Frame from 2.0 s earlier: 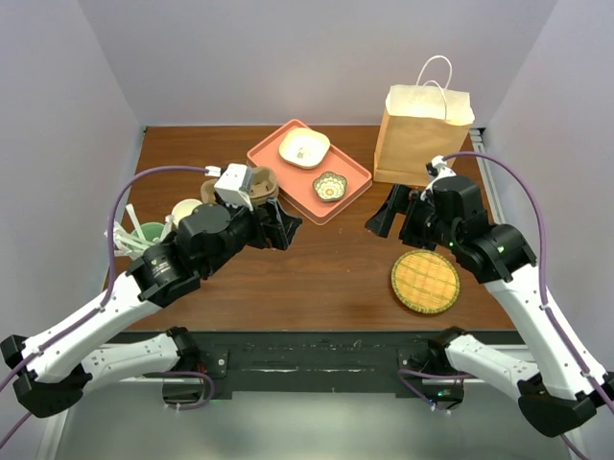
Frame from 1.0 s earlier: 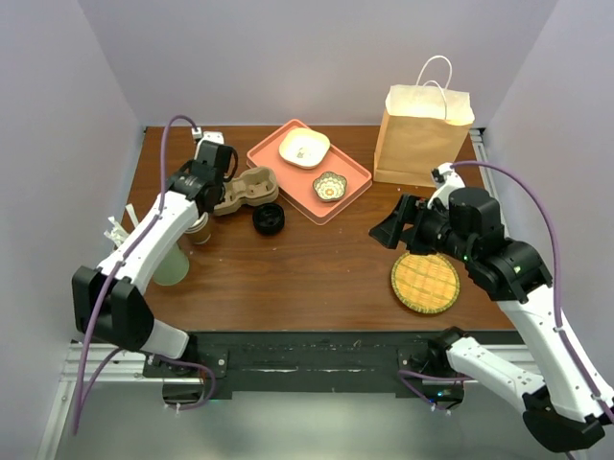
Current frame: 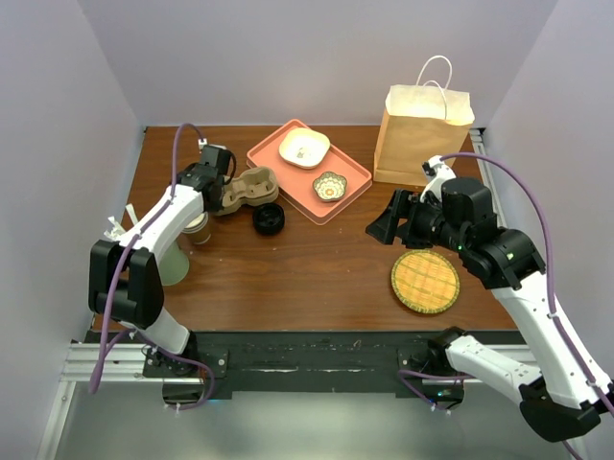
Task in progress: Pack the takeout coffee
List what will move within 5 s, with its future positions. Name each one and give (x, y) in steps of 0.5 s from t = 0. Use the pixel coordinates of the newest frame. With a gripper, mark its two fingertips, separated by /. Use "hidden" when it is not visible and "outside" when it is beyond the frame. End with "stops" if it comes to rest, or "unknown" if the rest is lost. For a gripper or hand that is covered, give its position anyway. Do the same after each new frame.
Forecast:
stack of paper cups: (193, 224) (192, 224) (191, 225) (192, 228) (196, 234) (201, 235) (209, 239) (217, 244) (222, 250) stops
single paper cup: (190, 219) (189, 219) (188, 220) (189, 223) (193, 228) (198, 230) (205, 235) (212, 239) (218, 246) stops
robot's left gripper: (201, 206)/(205, 206) (201, 208)/(202, 208) (200, 209)/(200, 209) (197, 213)/(197, 213) (200, 212)/(200, 212) (207, 216)/(207, 216) (208, 208)/(208, 208) (227, 218)/(227, 218) (228, 233)/(228, 233) stops
robot's right gripper: (368, 228)/(393, 230) (366, 227)/(392, 230) (366, 227)/(392, 230) (362, 227)/(388, 229) (358, 225)/(384, 228) (356, 224)/(381, 227) (354, 224)/(379, 227) (310, 217)/(326, 225) (254, 227)/(266, 234) (241, 221)/(251, 227) (232, 232)/(241, 237)

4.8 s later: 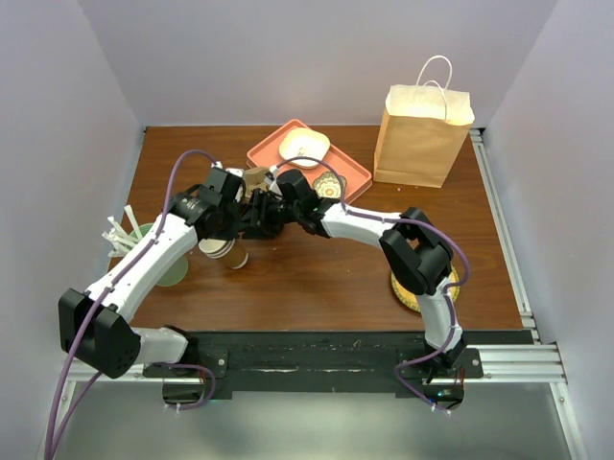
robot's left gripper: (229, 235)/(229, 235) (228, 235)/(228, 235) (226, 235)/(226, 235) (224, 234)/(224, 234) (224, 236)/(229, 236) (235, 241)/(241, 242) (237, 247)/(243, 248) (239, 247)/(240, 247) (239, 249)/(241, 250) (240, 249)/(240, 249) (239, 243)/(239, 243)
robot's right gripper: (233, 231)/(243, 236) (231, 233)/(240, 237) (234, 235)/(243, 238) (240, 245)/(250, 247) (240, 238)/(250, 241) (241, 239)/(251, 241) (242, 240)/(253, 243) (244, 242)/(254, 245) stops

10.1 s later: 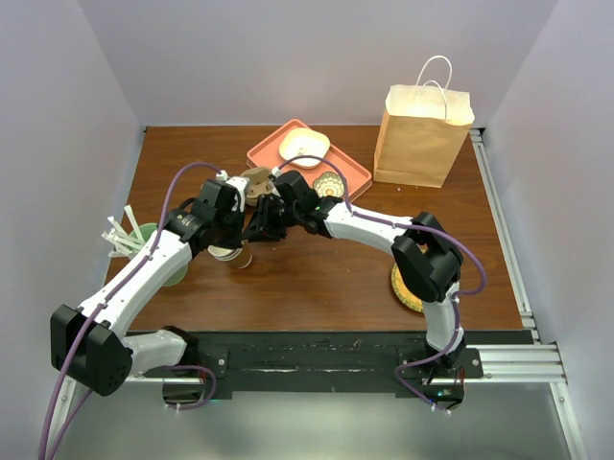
stack of paper cups: (231, 252) (229, 253) (229, 257) (227, 252) (222, 247) (219, 244) stops
single paper cup: (226, 247) (225, 247) (224, 247) (222, 239) (218, 230) (224, 210) (270, 228) (296, 256) (300, 264) stops
robot's left gripper: (239, 241)/(239, 241) (239, 240)/(239, 240) (238, 241)/(238, 241) (239, 233)/(239, 233) (227, 225)/(227, 225) (218, 194)/(218, 194) (288, 224)/(288, 224) (313, 251)/(313, 251) (291, 246)/(305, 254) (249, 242)/(260, 246) (230, 251)/(240, 254)
robot's right gripper: (242, 238)/(249, 240) (242, 238)/(249, 240) (242, 241)/(249, 243) (243, 247)/(250, 249) (235, 230)/(242, 232) (267, 221)/(275, 223) (357, 198)/(368, 200) (377, 211)/(389, 214) (371, 212)/(382, 215) (363, 215)/(375, 218) (359, 214)/(371, 217)

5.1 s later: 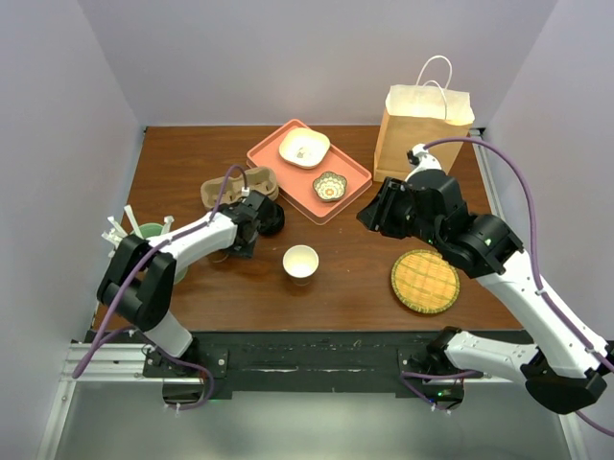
black cup lid: (269, 218) (269, 218) (269, 218) (269, 218) (269, 218) (289, 215) (316, 211) (324, 206) (322, 206) (319, 209) (319, 210)
robot's left gripper: (227, 251)/(238, 254) (250, 222)/(262, 226) (274, 217)/(286, 224) (278, 221)/(285, 225) (281, 218)/(282, 219) (289, 215)/(291, 216) (323, 210)/(324, 211) (323, 205)/(323, 205) (318, 204)/(317, 204) stops
robot's right gripper: (359, 214)/(371, 217) (362, 216)/(374, 218) (368, 219)/(380, 221) (368, 220)/(381, 221) (368, 220)/(381, 221) (359, 218)/(373, 217) (354, 215)/(367, 210) (339, 213)/(346, 207) (338, 204)/(350, 200) (323, 215)/(332, 206) (320, 215)/(326, 207)

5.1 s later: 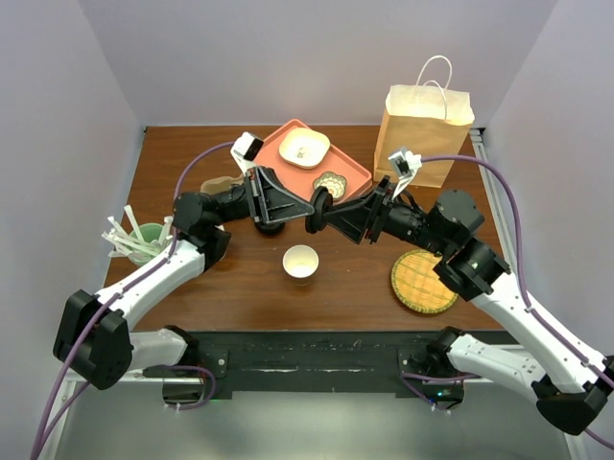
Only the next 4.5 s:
black cup lid: (319, 210) (319, 209) (318, 207) (320, 207) (310, 231) (301, 254) (299, 261) stops
robot's left gripper: (315, 207)/(314, 207) (317, 207)/(316, 207) (317, 204)/(316, 204) (316, 202)/(311, 202) (247, 200)/(273, 193) (181, 220)/(214, 209) (172, 223)/(207, 211) (169, 222)/(205, 211) (170, 221)/(207, 211) (195, 219)/(227, 216)
robot's right gripper: (322, 217)/(328, 210) (325, 224)/(330, 214) (319, 217)/(321, 214) (321, 215)/(321, 215) (310, 228)/(310, 228) (292, 258)/(292, 258) (290, 260)/(290, 260) (288, 261)/(288, 261) (281, 259)/(287, 256) (287, 252)/(303, 247)

